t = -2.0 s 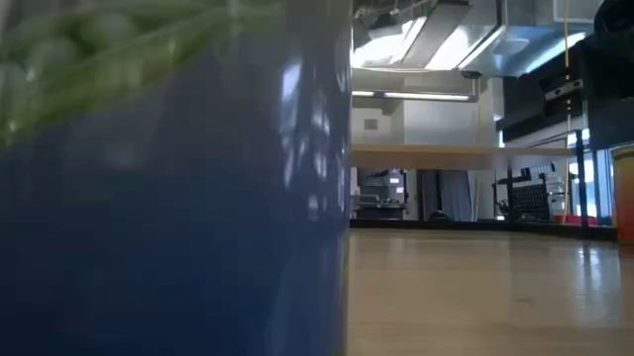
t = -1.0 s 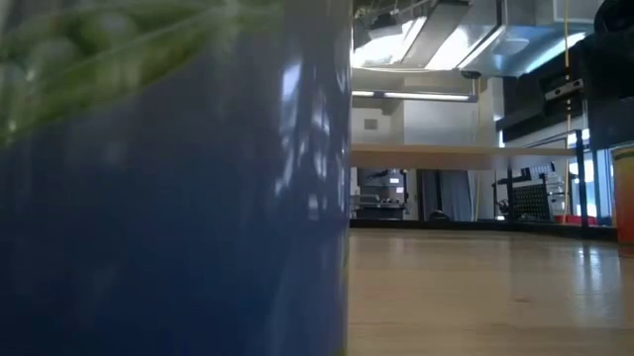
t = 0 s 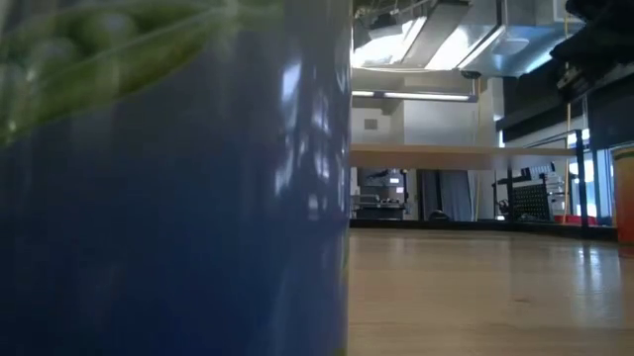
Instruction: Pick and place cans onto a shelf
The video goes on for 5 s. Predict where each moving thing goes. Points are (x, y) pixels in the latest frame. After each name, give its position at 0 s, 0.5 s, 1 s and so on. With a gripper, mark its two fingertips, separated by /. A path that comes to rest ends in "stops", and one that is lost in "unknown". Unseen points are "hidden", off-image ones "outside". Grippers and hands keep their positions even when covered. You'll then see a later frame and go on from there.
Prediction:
robot's left gripper: (177, 78)/(177, 78) (171, 77)/(171, 77) (171, 75)/(171, 75) (174, 85)/(174, 85) (174, 85)/(174, 85) (172, 90)/(172, 90) (187, 85)/(187, 85) (192, 76)/(192, 76) stops
robot's right gripper: (555, 49)/(552, 53) (599, 14)/(595, 19) outside (593, 56)/(590, 63) (583, 97)/(588, 102) (618, 125)/(624, 126) (620, 126)/(627, 127) outside outside (624, 139)/(630, 139) (615, 143)/(621, 144)

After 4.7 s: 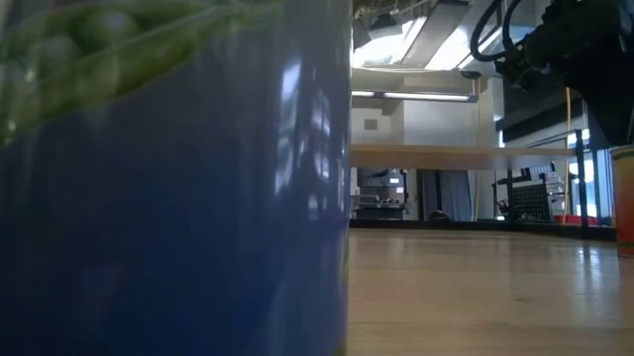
orange and red can: (630, 201) (630, 201) (630, 201) (632, 202) (631, 200) (615, 173) (559, 130) (489, 95) (475, 92) (474, 96) (473, 100)
robot's left gripper: (193, 77)/(193, 77) (193, 77)/(193, 77) (193, 77)/(193, 77) (193, 78)/(193, 78) (193, 77)/(193, 77) (193, 78)/(193, 78) (202, 80)/(202, 80) (211, 63)/(211, 63) (232, 62)/(232, 62) (233, 48)/(233, 48) (232, 48)/(232, 48)
robot's right gripper: (619, 142)/(625, 143) (614, 143)/(622, 144) (615, 143)/(623, 144) (632, 156)/outside outside (620, 139)/(620, 139) (549, 86)/(549, 86) (488, 57)/(488, 57) (471, 30)/(471, 30) (479, 53)/(479, 53) (466, 77)/(466, 77)

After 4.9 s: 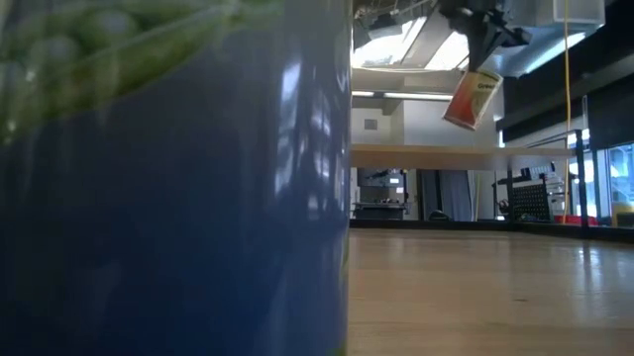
orange and red can: (473, 99) (477, 106) (482, 114) (484, 119) (484, 121) (484, 121) (485, 121) (487, 123) stops
robot's right gripper: (469, 73)/(469, 73) (474, 102)/(474, 102) (470, 95)/(470, 95) (467, 93)/(470, 95) (468, 93)/(469, 94) (454, 52)/(454, 52) (477, 87)/(477, 87) (471, 104)/(472, 104) (476, 106)/(476, 106) (470, 110)/(470, 110) (471, 110)/(471, 110)

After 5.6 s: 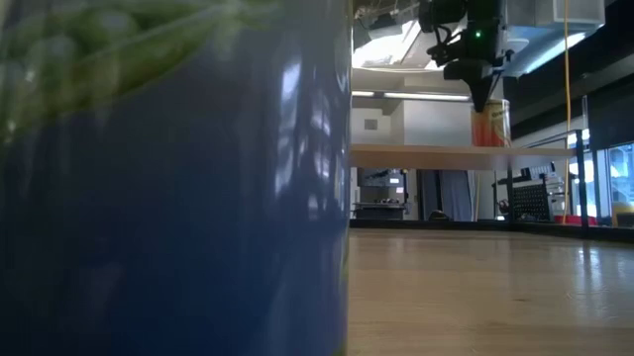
robot's right gripper: (478, 112)/(478, 112) (483, 111)/(483, 111) (499, 113)/(499, 113) (501, 114)/(501, 114) (497, 115)/(497, 115) (499, 113)/(499, 113) (475, 116)/(475, 116) (479, 118)/(479, 118) (470, 118)/(470, 118) (476, 118)/(476, 118) (457, 118)/(457, 118)

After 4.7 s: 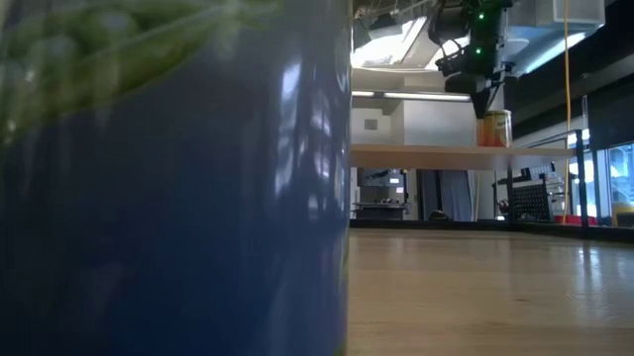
robot's left gripper: (225, 57)/(225, 57) (225, 57)/(225, 57) (235, 49)/(235, 49) (249, 25)/(249, 25) (245, 32)/(245, 32) (245, 33)/(245, 33) (241, 40)/(241, 40) stops
robot's right gripper: (477, 119)/(477, 119) (468, 113)/(468, 113) (488, 90)/(488, 90) (539, 56)/(539, 56) outside outside outside outside outside outside outside

